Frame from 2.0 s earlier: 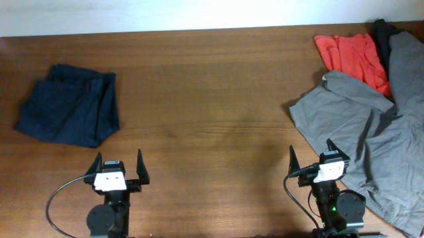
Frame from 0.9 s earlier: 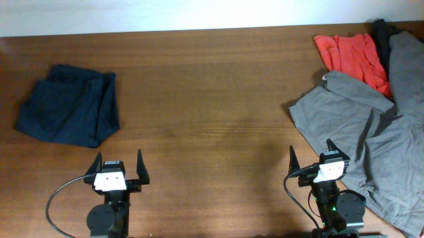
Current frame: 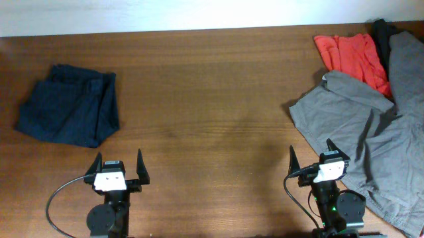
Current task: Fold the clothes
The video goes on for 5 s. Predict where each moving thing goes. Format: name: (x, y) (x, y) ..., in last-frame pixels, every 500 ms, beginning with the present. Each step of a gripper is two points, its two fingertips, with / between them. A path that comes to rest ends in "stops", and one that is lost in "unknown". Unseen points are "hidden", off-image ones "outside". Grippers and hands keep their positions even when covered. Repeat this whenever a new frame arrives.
grey shorts: (376, 136) (376, 136) (376, 136) (376, 136) (376, 136) (376, 136) (374, 130) (371, 122) (368, 114) (313, 119) (291, 121)
red garment: (362, 87) (362, 87) (362, 87) (362, 87) (362, 87) (362, 87) (361, 87) (361, 87) (360, 87) (352, 90) (348, 92)
robot's left gripper: (102, 153)/(139, 151) (102, 153)/(139, 151) (102, 153)/(139, 151) (102, 152)/(139, 150) (103, 147)/(140, 146) (114, 129)/(149, 130) (137, 139)/(166, 141) (136, 139)/(165, 141) (135, 133)/(165, 136) (131, 130)/(161, 132) (144, 134)/(173, 138)
robot's right gripper: (292, 146)/(327, 140) (292, 146)/(327, 140) (292, 146)/(327, 140) (292, 146)/(327, 140) (296, 145)/(332, 141) (293, 126)/(327, 124) (283, 120)/(311, 120) (297, 122)/(298, 122) (262, 78)/(262, 78) (193, 123)/(221, 104) (275, 113)/(311, 111)

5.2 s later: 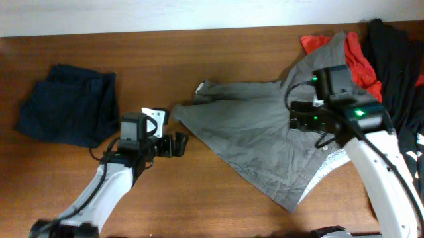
grey shorts: (291, 121) (291, 121) (283, 116) (223, 97) (222, 96) (221, 95) (220, 96) (220, 96) (220, 96) (211, 101) (179, 110)
robot's left gripper: (162, 134)/(188, 137) (189, 120)/(198, 120) (177, 93)/(177, 93) (130, 85)/(159, 80) (154, 138)/(175, 134) (165, 152)/(186, 148) (149, 145)/(178, 139) (153, 148)/(173, 143) (159, 151)/(174, 147) (156, 158)/(157, 158) (90, 114)/(119, 98)
robot's right gripper: (297, 116)/(334, 119) (316, 121)/(355, 128) (323, 124)/(360, 132) stops

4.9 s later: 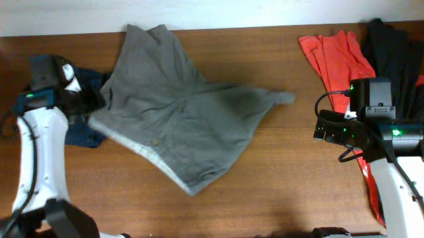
grey shorts: (179, 110) (179, 110) (179, 110) (179, 110) (176, 112) (176, 112) (178, 111) (180, 110) (224, 107) (234, 127) (234, 139)
robot's left gripper: (86, 108)/(107, 97) (149, 147)/(178, 138) (183, 191)/(206, 184) (193, 193)/(193, 193) (163, 188)/(163, 188) (162, 189)/(162, 189) (161, 190)/(161, 190) (159, 178)/(159, 178) (165, 147)/(165, 147) (161, 179)/(163, 178) (154, 171)/(172, 169)
robot's right gripper: (322, 125)/(361, 134) (314, 126)/(351, 133) (314, 126)/(351, 133) (312, 123)/(348, 128) (281, 119)/(311, 125) (275, 108)/(297, 123) (281, 106)/(288, 112) (300, 104)/(300, 105) (359, 80)/(359, 81) (370, 109)/(374, 111) (374, 110)/(378, 112)

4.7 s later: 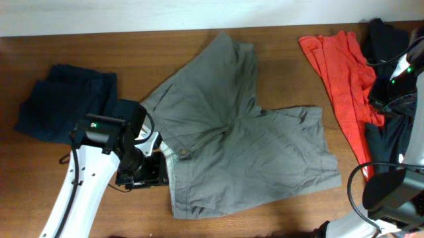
grey shorts: (234, 139) (234, 139) (234, 139) (225, 131) (216, 126) (204, 127) (204, 127) (204, 127) (205, 127) (212, 130) (217, 132)
robot's left gripper: (152, 186)/(169, 183) (154, 144)/(169, 143) (164, 139)/(175, 137) (168, 142)/(177, 141) (135, 118)/(147, 114) (142, 100)/(159, 95) (162, 103)/(179, 102) (165, 116)/(181, 115) (165, 116)/(181, 115) (170, 115)/(186, 114) (169, 115)/(185, 114)
robot's right gripper: (374, 110)/(377, 112) (366, 106)/(369, 108) (334, 96)/(345, 98) (329, 101)/(340, 104) (326, 100)/(338, 102) (281, 71)/(302, 71) (242, 74)/(258, 76) (241, 73)/(251, 74) (246, 75)/(247, 75) (282, 88)/(283, 89) (292, 81)/(301, 85)

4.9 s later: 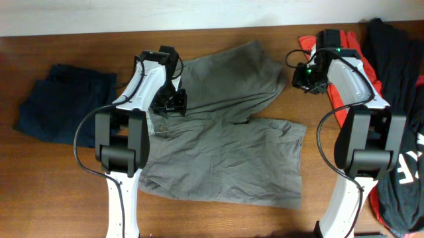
robot's left gripper: (169, 115)/(185, 114) (169, 115)/(185, 114) (169, 115)/(185, 114) (168, 116)/(184, 116) (158, 101)/(177, 102) (146, 107)/(167, 107) (130, 135)/(155, 132) (138, 180)/(162, 171) (139, 195)/(161, 181) (144, 188)/(155, 180) (151, 176)/(151, 176)
robot's right gripper: (293, 84)/(302, 87) (278, 83)/(286, 86) (283, 93)/(283, 93) (310, 108)/(314, 110) (338, 97)/(351, 103) (336, 119)/(352, 124) (298, 165)/(314, 170) (281, 193)/(295, 200) (280, 194)/(294, 201) (281, 196)/(295, 204) (286, 203)/(300, 211)

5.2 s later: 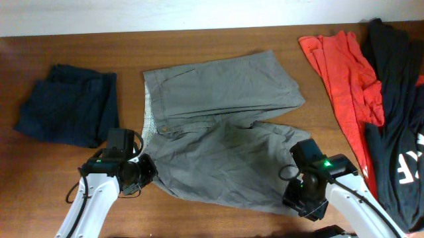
robot's left gripper: (151, 176)/(151, 176) (151, 178)/(151, 178) (151, 182)/(151, 182) (145, 173)/(145, 173) (133, 182)/(133, 182) (128, 153)/(128, 153) (134, 129)/(134, 129) (119, 134)/(144, 121) (119, 148)/(148, 134) (126, 147)/(154, 133) (128, 147)/(156, 133)
robot's right gripper: (286, 207)/(300, 214) (282, 214)/(294, 223) (285, 210)/(286, 211) (295, 197)/(295, 197) (321, 187)/(322, 187) (307, 128)/(307, 129) (273, 91)/(275, 91) (262, 85)/(290, 88) (270, 97)/(287, 97) (263, 97)/(274, 97) (248, 82)/(265, 81)

